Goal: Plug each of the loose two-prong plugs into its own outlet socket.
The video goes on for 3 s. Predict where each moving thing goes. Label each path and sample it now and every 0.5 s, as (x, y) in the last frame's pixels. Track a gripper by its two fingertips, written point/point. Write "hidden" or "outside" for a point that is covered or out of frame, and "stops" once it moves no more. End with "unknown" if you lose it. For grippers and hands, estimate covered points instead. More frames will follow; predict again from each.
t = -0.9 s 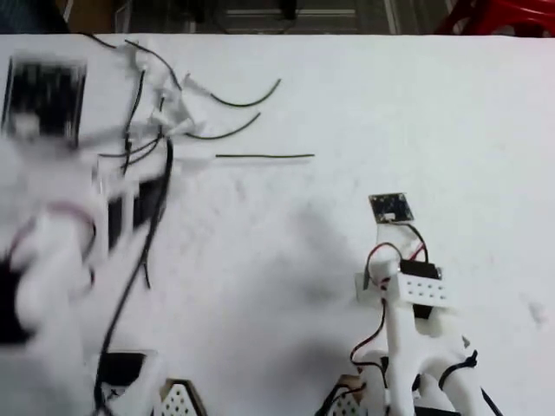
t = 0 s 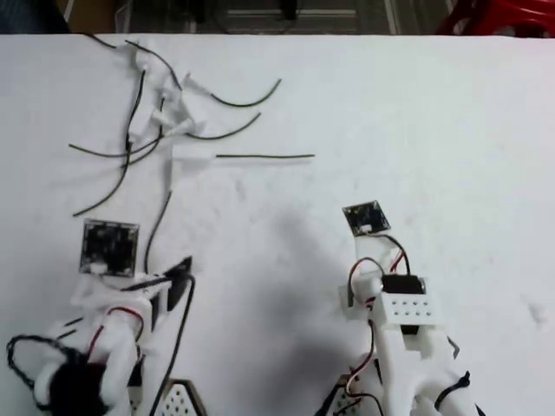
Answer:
left gripper: (191, 257)/(160, 286) (191, 261)/(165, 282) (192, 265)/(170, 279) (190, 269)/(173, 276) (180, 268)/(166, 277) (169, 268)/(158, 278) (162, 276)/(155, 279)

